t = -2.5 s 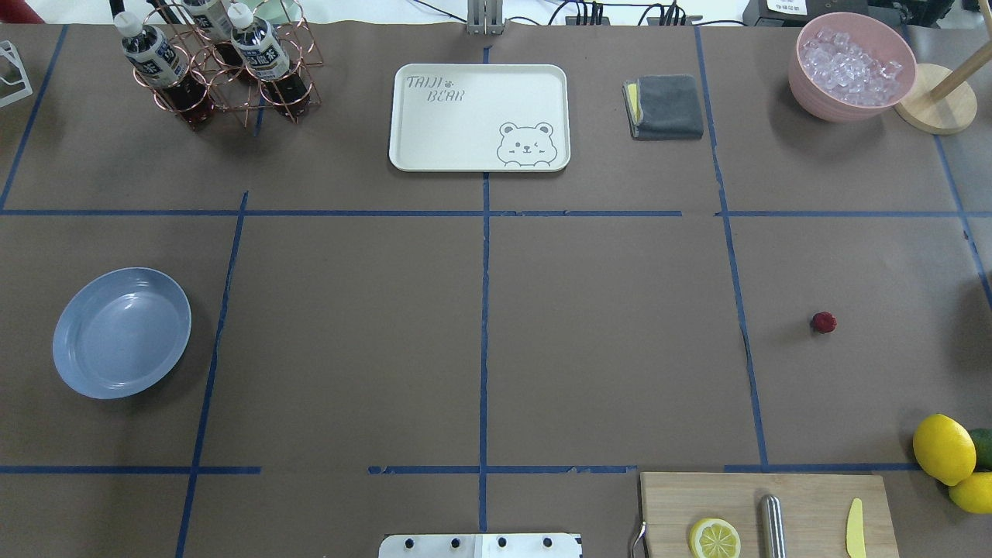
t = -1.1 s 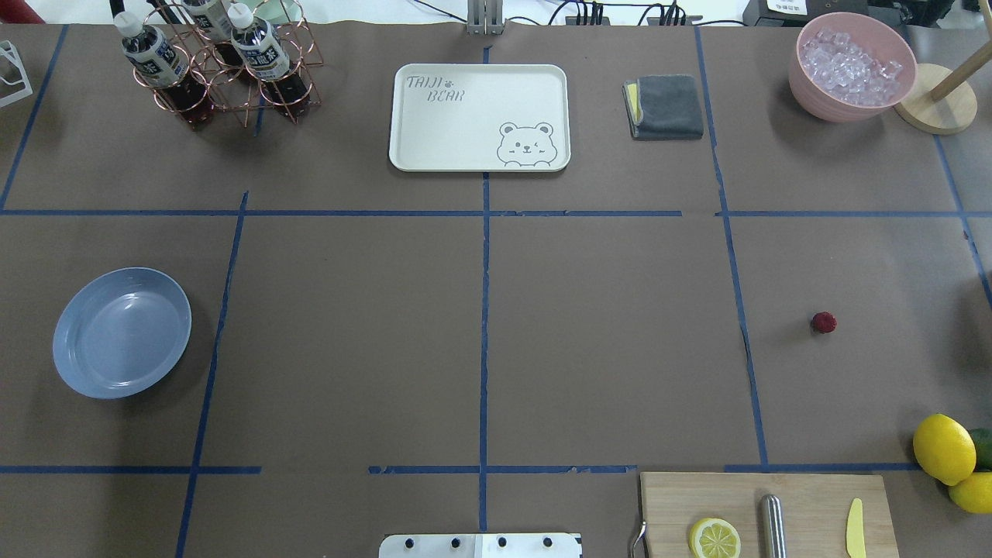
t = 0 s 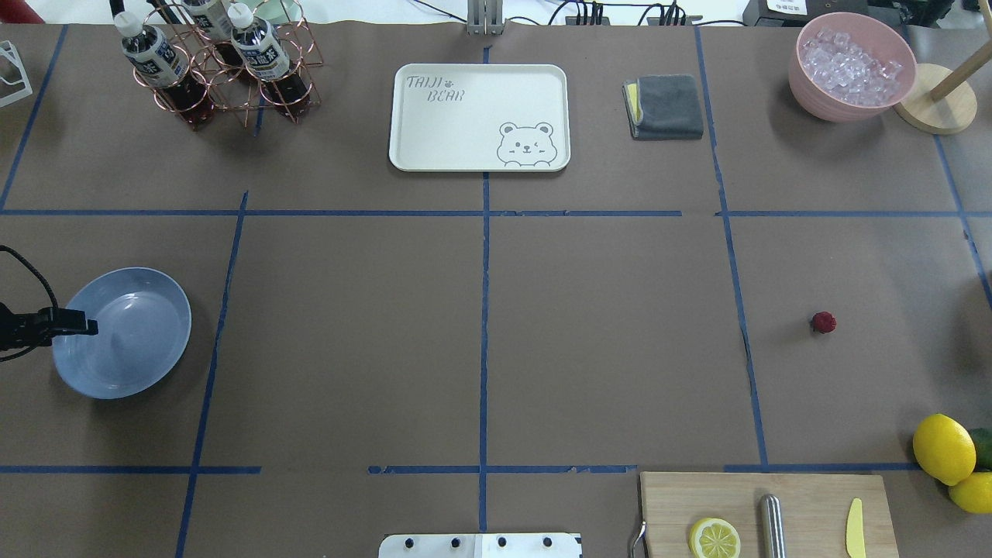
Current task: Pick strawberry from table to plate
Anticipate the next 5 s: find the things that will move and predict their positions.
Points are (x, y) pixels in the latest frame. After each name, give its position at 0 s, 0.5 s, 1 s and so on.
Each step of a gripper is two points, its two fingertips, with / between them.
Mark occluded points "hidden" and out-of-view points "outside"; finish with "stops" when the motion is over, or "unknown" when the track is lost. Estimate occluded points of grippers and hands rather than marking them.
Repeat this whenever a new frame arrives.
blue plate: (122, 332) (126, 333) (130, 340) (139, 288) (354, 189) (462, 282) (476, 304) (480, 318) stops
robot's left gripper: (47, 339)/(93, 328) (69, 337)/(87, 333) (64, 345)/(67, 344) (93, 266)/(96, 265) (283, 218)/(286, 216) (410, 312)/(412, 310) (423, 353)/(433, 345) (381, 323)/(432, 289) (357, 283)/(410, 247) (352, 278)/(405, 241) (351, 275)/(404, 239)
robot's right gripper: outside outside outside (969, 182)/outside (851, 210)/(910, 212) (803, 234)/(861, 237) (808, 242)/(866, 245) (808, 261)/(866, 262) (799, 297)/(857, 293) (791, 310)/(844, 304) (791, 314)/(844, 308)

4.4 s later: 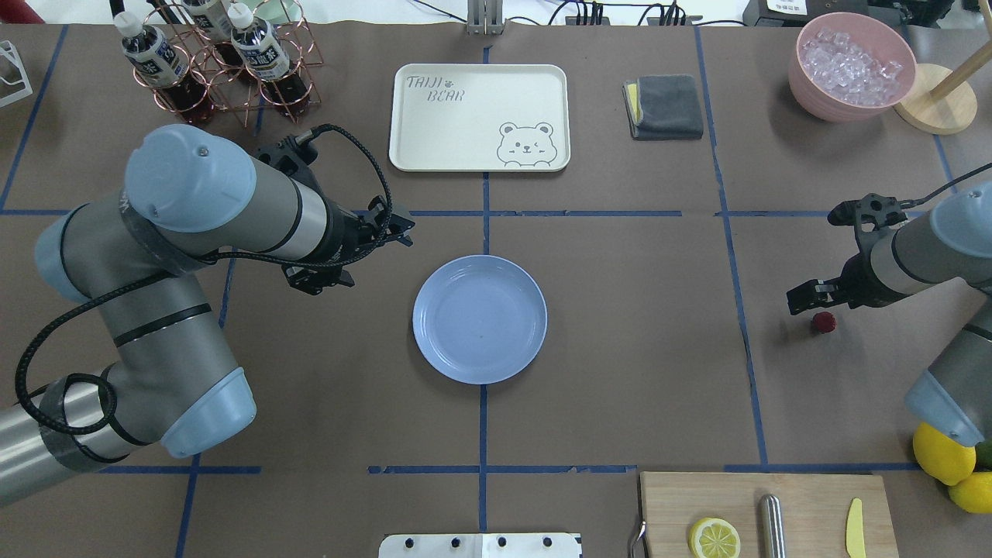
red strawberry: (823, 322) (823, 322) (823, 322) (822, 322) (815, 319) (749, 307) (662, 294) (576, 280) (512, 309) (476, 313) (478, 316)
robot's left gripper: (352, 278)/(406, 242) (351, 276)/(405, 240) (350, 274)/(403, 238) (350, 274)/(403, 237) (350, 273)/(403, 237) (330, 245)/(384, 207) (250, 208)/(313, 184) (153, 193)/(221, 184) (83, 185)/(154, 186) (67, 182)/(139, 185) (67, 182)/(140, 185)
robot's right gripper: (792, 309)/(846, 303) (791, 313)/(844, 307) (795, 318)/(848, 312) (799, 319)/(841, 314) (806, 314)/(822, 312) (778, 282)/(795, 281) (683, 239)/(702, 238) (570, 264)/(590, 265) (499, 307)/(517, 307) (466, 307)/(483, 307) (468, 310)/(486, 310)

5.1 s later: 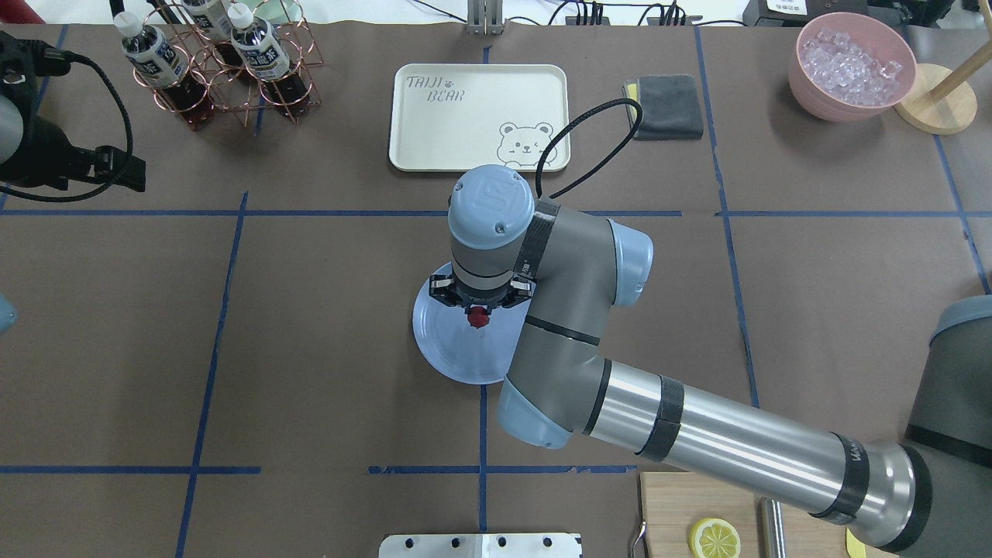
red strawberry: (479, 316) (482, 312) (487, 304) (494, 296) stops
robot's left gripper: (68, 182)/(140, 185) (68, 181)/(140, 184) (64, 178)/(137, 180) (30, 162)/(102, 168) outside outside outside outside stops
robot's right gripper: (469, 310)/(486, 310) (471, 311)/(488, 311) (447, 301)/(500, 306) (497, 242)/(559, 247) (676, 188)/(741, 178) (890, 197)/(950, 178) outside outside outside outside outside

